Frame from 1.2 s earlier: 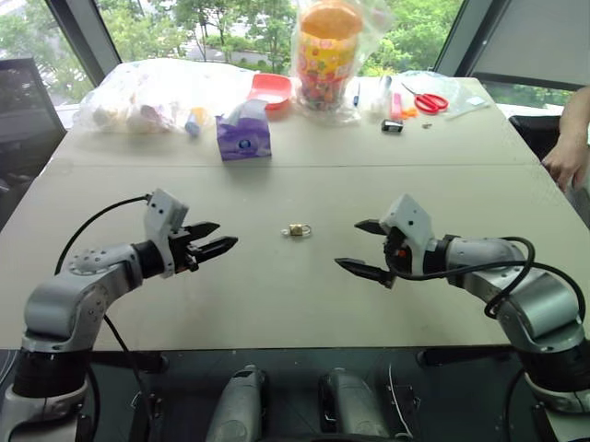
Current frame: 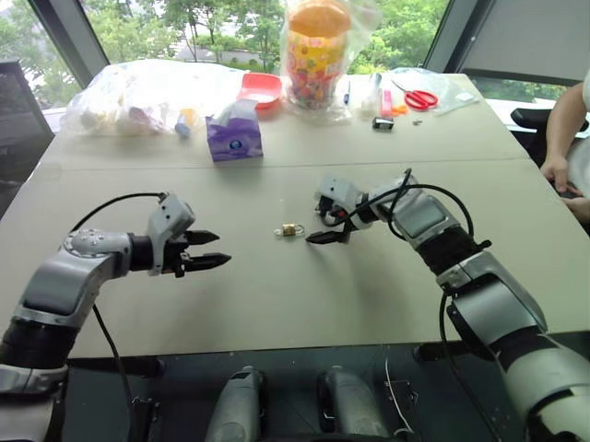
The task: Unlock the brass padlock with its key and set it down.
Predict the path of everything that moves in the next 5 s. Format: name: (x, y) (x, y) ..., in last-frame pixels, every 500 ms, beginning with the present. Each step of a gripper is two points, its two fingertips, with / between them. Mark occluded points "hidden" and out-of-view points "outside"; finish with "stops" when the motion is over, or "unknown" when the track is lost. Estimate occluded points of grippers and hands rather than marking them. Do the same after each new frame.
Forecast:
brass padlock: (292, 230) (291, 230) (287, 208) (285, 189) (287, 187) (291, 190) (294, 194) (286, 194) (283, 192) (279, 189) (279, 186)
small silver key: (278, 232) (277, 231) (272, 208) (270, 189) (272, 186) (277, 189) (280, 192) (272, 193) (268, 192) (262, 189) (262, 187)
left gripper: (219, 238)/(231, 258) (225, 245)/(237, 265) (245, 214)/(257, 227) (263, 188)/(274, 195) (272, 186)/(277, 190) (279, 189)/(280, 191) (284, 192)/(285, 195) (280, 190)/(282, 198) (281, 187)/(282, 195) (279, 185)/(280, 191) (281, 184)/(282, 188)
right gripper: (315, 210)/(305, 239) (292, 221)/(287, 238) (282, 201)/(281, 212) (280, 183)/(280, 193) (281, 181)/(282, 191) (286, 185)/(286, 193) (289, 189)/(288, 198) (281, 189)/(280, 200) (279, 186)/(278, 198) (303, 161)/(289, 194) (312, 149)/(288, 184)

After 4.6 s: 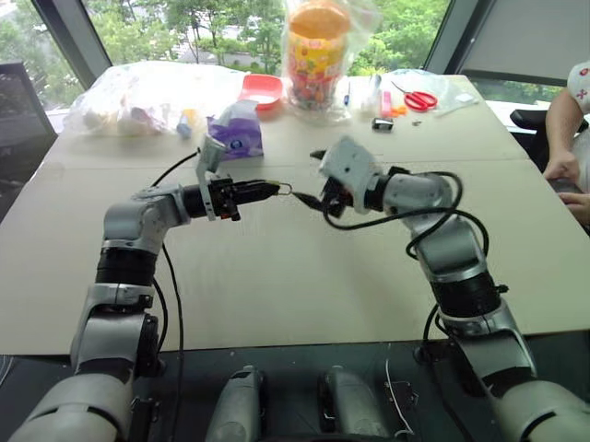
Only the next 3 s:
brass padlock: (277, 188) (279, 186) (280, 191) (281, 197) (304, 213) (316, 230) (312, 235)
small silver key: (261, 189) (263, 187) (263, 190) (264, 193) (288, 209) (301, 227) (295, 232)
left gripper: (278, 185)/(279, 190) (281, 183)/(282, 188) (282, 187)/(283, 192) (283, 191)/(284, 196) (307, 205)/(308, 210) (325, 217)/(318, 223) (314, 220)/(306, 227)
right gripper: (309, 155)/(291, 192) (313, 147)/(288, 181) (312, 157)/(289, 190) (312, 167)/(291, 199) (334, 195)/(317, 230) (349, 210)/(334, 246) (349, 209)/(333, 245)

